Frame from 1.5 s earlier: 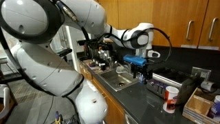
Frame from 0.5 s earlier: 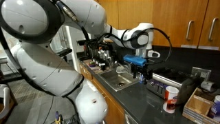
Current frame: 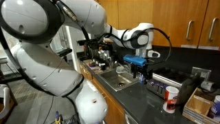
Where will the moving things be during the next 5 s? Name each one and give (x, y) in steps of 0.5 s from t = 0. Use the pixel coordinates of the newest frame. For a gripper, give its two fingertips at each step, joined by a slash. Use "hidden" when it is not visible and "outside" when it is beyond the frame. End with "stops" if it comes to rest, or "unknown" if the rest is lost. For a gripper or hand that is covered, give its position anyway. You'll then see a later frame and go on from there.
gripper: (145, 84)/(135, 78) (140, 79)/(131, 74) (128, 73)/(121, 67) (128, 73)/(122, 67) (128, 73)/(122, 67) (129, 75)/(123, 68) (135, 80)/(129, 73) (140, 87)/(134, 79) (144, 93)/(137, 86) (149, 93)/(142, 85) (158, 90)/(151, 82)

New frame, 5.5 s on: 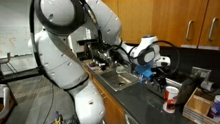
gripper: (162, 89)/(153, 82) (158, 89)/(148, 83) (146, 90)/(136, 84) (142, 98)/(133, 91) (145, 97)/(137, 91) (146, 90)/(138, 84) (149, 85)/(142, 79) (153, 88)/(146, 82) (156, 90)/(148, 84) (157, 90)/(149, 84) (157, 93)/(149, 86)

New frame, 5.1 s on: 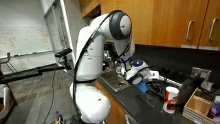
gripper: (157, 92)/(149, 86) (160, 89)/(152, 83) (162, 89)/(154, 83) (163, 92)/(155, 86) (162, 91)/(154, 85) (162, 90)/(154, 85) (162, 90)/(154, 85) (163, 90)/(154, 85) (164, 90)/(155, 85) (163, 90)/(154, 86) (163, 93)/(154, 88)

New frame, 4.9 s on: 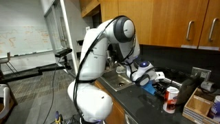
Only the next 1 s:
gripper: (163, 93)/(154, 88) (160, 92)/(151, 87) (147, 85)/(138, 81)

